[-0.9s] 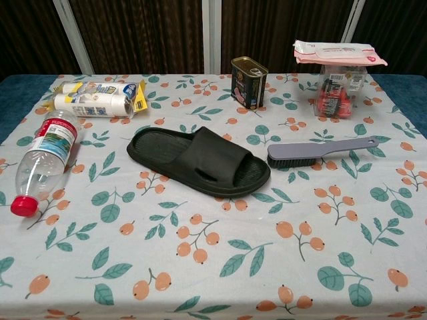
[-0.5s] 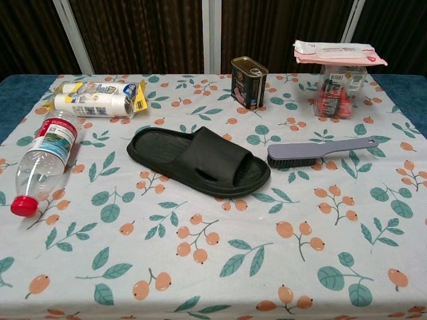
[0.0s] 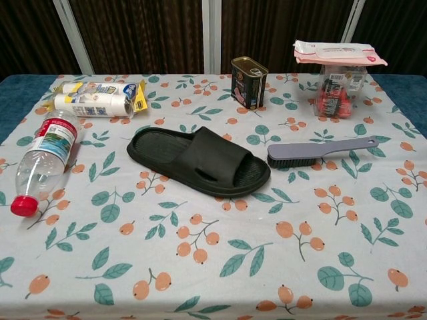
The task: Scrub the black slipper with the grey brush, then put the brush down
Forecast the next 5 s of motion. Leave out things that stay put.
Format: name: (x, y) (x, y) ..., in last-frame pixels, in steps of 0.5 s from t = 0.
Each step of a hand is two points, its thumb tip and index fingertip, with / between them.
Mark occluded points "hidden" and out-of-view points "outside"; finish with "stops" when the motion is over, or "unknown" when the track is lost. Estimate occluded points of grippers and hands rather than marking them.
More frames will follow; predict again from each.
grey brush: (315, 151) (315, 151) (316, 151) (315, 147) (312, 125) (316, 70) (285, 88) (263, 108) (255, 135) (250, 139) (252, 135)
left robot hand: outside outside outside outside outside outside (135, 161)/(181, 119) (137, 159)/(184, 131) (139, 159)/(188, 138) stops
right robot hand: outside (358, 162)/(325, 115) (340, 166)/(330, 141) (334, 163)/(327, 139) (328, 145)/(330, 121) (333, 86)/(338, 67) (304, 99)/(306, 80) (282, 115)/(282, 97) (274, 140)/(272, 123) (269, 142)/(266, 126) (271, 137)/(268, 122)

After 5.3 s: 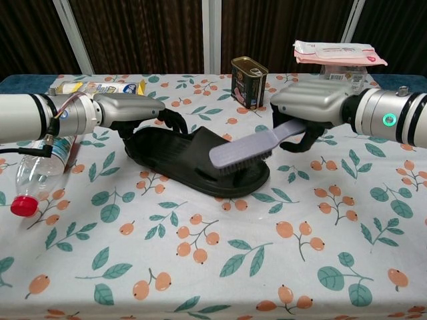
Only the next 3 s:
grey brush: (261, 143) (242, 142) (293, 127) (306, 124) (302, 142) (307, 147) (307, 147)
left robot hand: (135, 155)/(185, 135) (133, 155)/(184, 135) (130, 146)/(181, 113) (115, 114)/(149, 53) (52, 100)/(84, 31) (7, 93)/(36, 23) outside
right robot hand: (280, 145)/(278, 129) (262, 145)/(257, 129) (310, 133)/(309, 116) (324, 134)/(324, 116) (337, 142)/(318, 104) (360, 129)/(324, 70) outside

